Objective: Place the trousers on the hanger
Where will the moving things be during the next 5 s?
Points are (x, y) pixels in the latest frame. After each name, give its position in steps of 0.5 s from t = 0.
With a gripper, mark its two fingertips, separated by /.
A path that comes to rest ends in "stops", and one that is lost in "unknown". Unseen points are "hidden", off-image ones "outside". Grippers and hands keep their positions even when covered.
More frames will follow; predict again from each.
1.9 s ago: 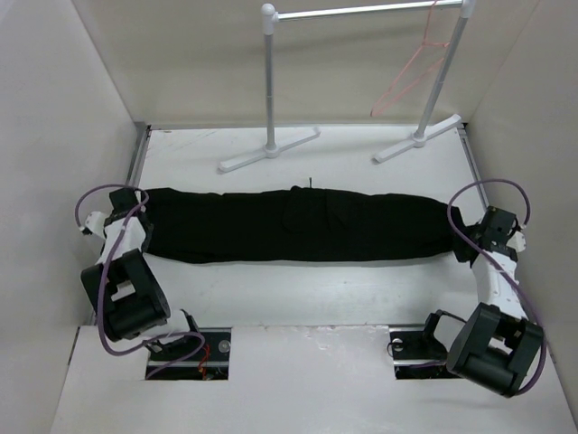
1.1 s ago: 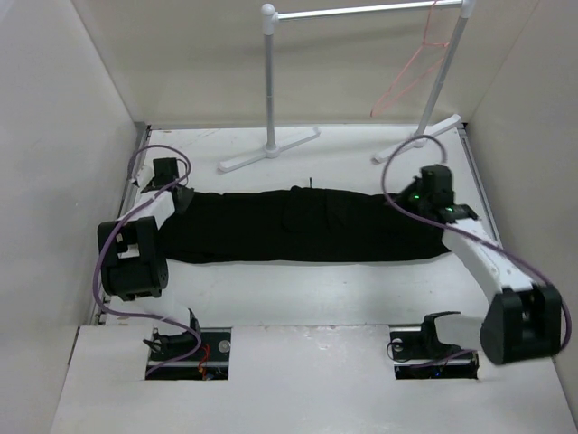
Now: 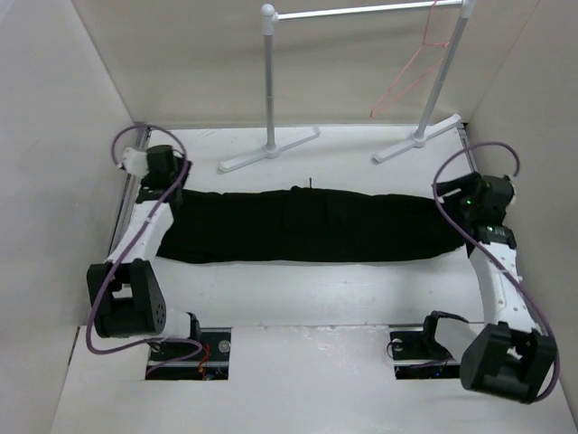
black trousers: (300, 226) (298, 226) (298, 226) (312, 224) (383, 228) (339, 227) (304, 239) stops
robot's left gripper: (178, 177)/(184, 163) (225, 218)/(235, 207) (198, 237)/(207, 225) (202, 237)/(211, 227) (263, 254)/(281, 243) (200, 226)/(214, 207) (174, 245)/(185, 223) (241, 222)/(257, 211) (268, 220)/(281, 215) (268, 209)/(274, 207) (287, 227)/(292, 225)
robot's right gripper: (434, 185)/(442, 203) (447, 230)/(453, 253) (441, 231)/(444, 242) (474, 202)/(475, 203) (510, 163)/(511, 165) (378, 129)/(380, 130) (225, 243)/(247, 239) (331, 210)/(333, 210) (361, 213)/(362, 214) (364, 210)/(368, 213) (363, 223)/(364, 224)

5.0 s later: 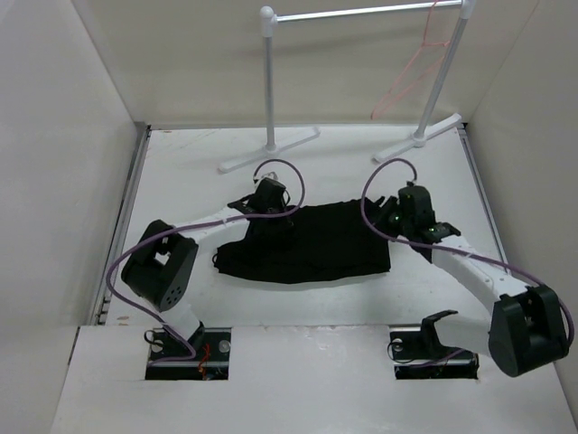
black trousers: (303, 242) (303, 241) (303, 241) (303, 241) (303, 241) (303, 241) (303, 241) (297, 241) (279, 238) (271, 237) (271, 237)
pink wire hanger: (415, 66) (415, 66) (415, 66) (415, 66) (415, 66) (415, 66) (415, 66) (415, 66) (413, 66) (414, 59) (395, 91)
robot's left gripper: (287, 227)/(292, 225) (277, 218)/(283, 216) (304, 216)/(309, 215) (314, 254)/(320, 254) (304, 264)/(309, 263) (287, 268)/(292, 266) (265, 236)/(275, 231) (256, 227)/(265, 222) (217, 226)/(226, 219) (249, 206)/(261, 201) (283, 156)/(297, 151)
robot's right gripper: (363, 223)/(364, 224) (372, 267)/(373, 267) (376, 269)/(376, 270) (377, 257)/(377, 258) (365, 194)/(365, 194) (364, 215)/(364, 215) (369, 184)/(377, 196) (394, 100)/(403, 109) (380, 90)/(386, 96) (377, 85)/(378, 86) (371, 126)/(371, 126)

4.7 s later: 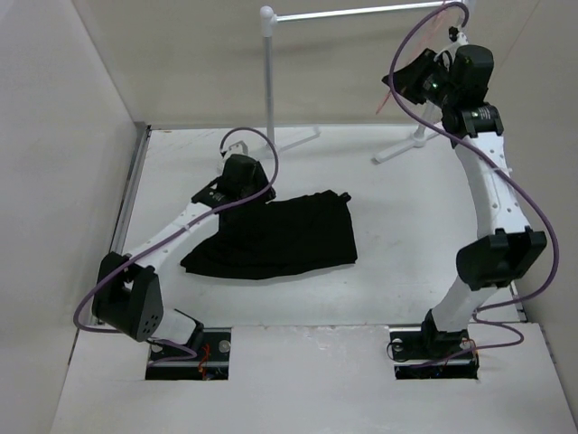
black trousers: (271, 237) (271, 237) (271, 237) (271, 237) (271, 237) (271, 237) (271, 237) (271, 237) (271, 237) (298, 233) (299, 233)
pink wire hanger: (415, 54) (379, 119) (374, 145) (366, 166) (363, 176) (354, 206) (349, 225) (351, 229) (348, 227) (293, 227) (289, 230)
robot's left gripper: (260, 197)/(274, 191) (315, 140)/(330, 136) (360, 150)/(380, 149) (369, 155)/(380, 154) (361, 157)/(363, 157) (342, 187)/(344, 187) (340, 212)/(343, 211) (339, 219)/(342, 218) (333, 218)/(335, 217) (280, 217)/(282, 216) (282, 213)/(284, 213)
robot's right gripper: (383, 79)/(385, 79) (364, 163)/(364, 163) (363, 191)/(363, 191) (354, 206)/(354, 206) (358, 216)/(374, 219) (377, 214)/(379, 215) (352, 214)/(358, 216) (343, 224)/(353, 229) (346, 222)/(346, 222) (373, 223)/(373, 223) (373, 226)/(373, 227)

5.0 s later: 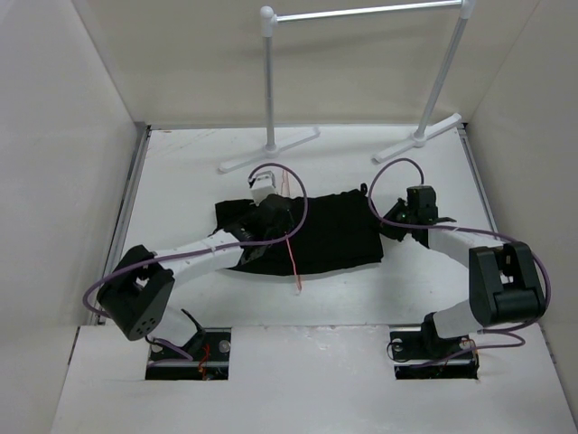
black trousers: (299, 233) (305, 212) (316, 185) (312, 204) (318, 189) (364, 134) (371, 128) (388, 121) (387, 117) (391, 119) (386, 116)
pink wire hanger: (289, 230) (304, 186) (310, 154) (311, 172) (331, 143) (371, 78) (392, 68) (403, 68) stops
robot's left gripper: (282, 213)/(284, 213) (301, 168)/(303, 168) (313, 139)/(316, 139) (313, 150)/(316, 150) (273, 116)/(313, 114) (230, 177)/(264, 168) (235, 218)/(265, 206) (235, 218)/(264, 204) (237, 206)/(266, 191) (249, 225)/(280, 214) (253, 230)/(283, 219)
robot's right gripper: (373, 226)/(373, 227) (371, 194)/(385, 204) (311, 178)/(324, 177) (292, 199)/(293, 199) (313, 162)/(313, 162) (347, 85)/(347, 85) (367, 79)/(367, 79) (370, 73)/(381, 94) (409, 107)/(424, 128) (408, 225)/(427, 246) (406, 229)/(425, 250)

